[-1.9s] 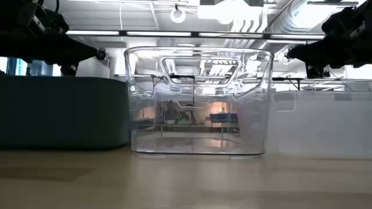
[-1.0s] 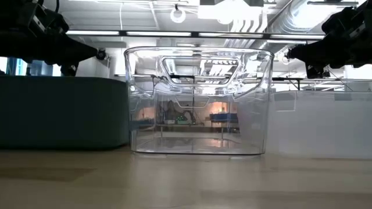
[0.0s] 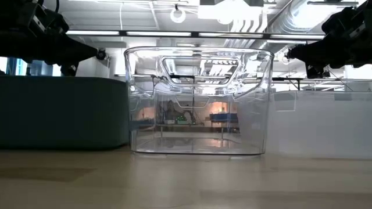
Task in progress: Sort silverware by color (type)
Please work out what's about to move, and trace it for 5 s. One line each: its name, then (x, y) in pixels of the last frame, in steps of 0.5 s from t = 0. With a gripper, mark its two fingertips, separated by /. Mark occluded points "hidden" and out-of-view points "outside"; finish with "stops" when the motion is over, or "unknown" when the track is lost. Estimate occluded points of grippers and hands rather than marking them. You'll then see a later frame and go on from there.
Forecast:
robot's right gripper: (290, 56)/(290, 56) (290, 56)/(290, 56) (290, 56)/(290, 56) (290, 56)/(290, 56) (290, 56)/(290, 56) (290, 29)/(290, 29) (295, 10)/(295, 10) outside (264, 28)/(270, 35) (271, 82)/(279, 85) (272, 86)/(280, 89)

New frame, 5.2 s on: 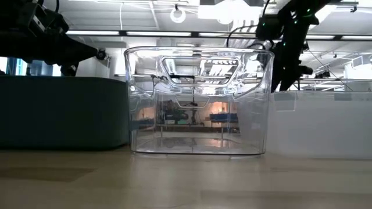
robot's right gripper: (273, 93)/(281, 95) (277, 119)/(284, 119) (275, 126)/(282, 126) (268, 125)/(277, 126) (268, 126)/(277, 126) (268, 131)/(276, 131) (268, 131)/(277, 131) (263, 126)/(271, 127) (266, 129)/(274, 129) (261, 125)/(269, 125) (257, 125)/(264, 125)

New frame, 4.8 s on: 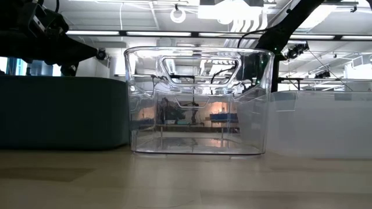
green-handled spoon: hidden hidden hidden hidden hidden hidden (233, 82) (214, 43) (200, 12) (199, 10) (199, 9)
robot's left gripper: (97, 52)/(97, 52) (97, 53)/(97, 53) (97, 52)/(97, 52) (97, 53)/(97, 53) (97, 53)/(97, 53) (97, 53)/(97, 53) (97, 52)/(97, 52) (97, 52)/(97, 52) (97, 52)/(97, 52) (98, 18)/(98, 18) (132, 4)/outside
robot's right gripper: (260, 125)/(268, 125) (258, 128)/(265, 128) (260, 134)/(266, 134) (262, 134)/(263, 134) (261, 134)/(262, 134) (248, 115)/(249, 116) (227, 87)/(228, 88) (198, 14)/(198, 15) outside stops

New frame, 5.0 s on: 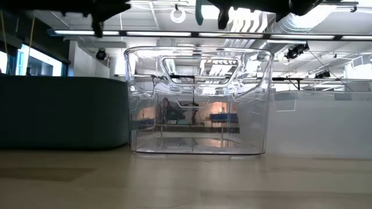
green-handled spoon: (199, 9) (196, 5) (200, 5) (203, 5) (204, 5) (204, 5) (200, 6) (175, 6) (139, 3) (126, 3) (107, 10)
robot's left gripper: (132, 4)/outside (160, 0)/outside outside (194, 8)/outside outside outside outside outside outside outside outside

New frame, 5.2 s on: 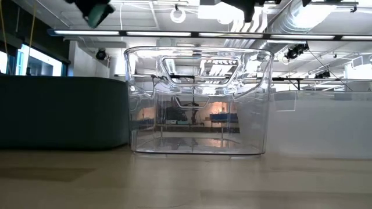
green-handled spoon: (99, 13) (85, 40) (88, 72) hidden hidden hidden hidden hidden hidden hidden hidden
robot's left gripper: (110, 11)/(108, 7) (62, 71)/(56, 68) (50, 107)/(43, 107) (55, 116)/(42, 115) (55, 109)/(41, 107) (135, 2)/outside outside outside stops
robot's right gripper: outside outside/(223, 9) (223, 1)/(224, 13) (223, 2)/(224, 14) (224, 3)/(224, 15) (224, 3)/(224, 16) (224, 3)/(224, 14) (222, 4)/(222, 15) outside/(219, 9) outside/(219, 8) (219, 4)/(219, 4)

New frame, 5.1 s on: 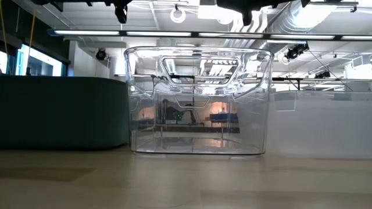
robot's right gripper: (219, 4)/(219, 4) (219, 4)/(219, 4) (224, 21)/(224, 21) (268, 92)/(268, 92) (270, 120)/(272, 120) (268, 129)/(274, 129) (270, 135)/(274, 134) (270, 133)/(270, 133) (254, 103)/(255, 103) (248, 81)/(249, 83) (224, 18)/(224, 20)

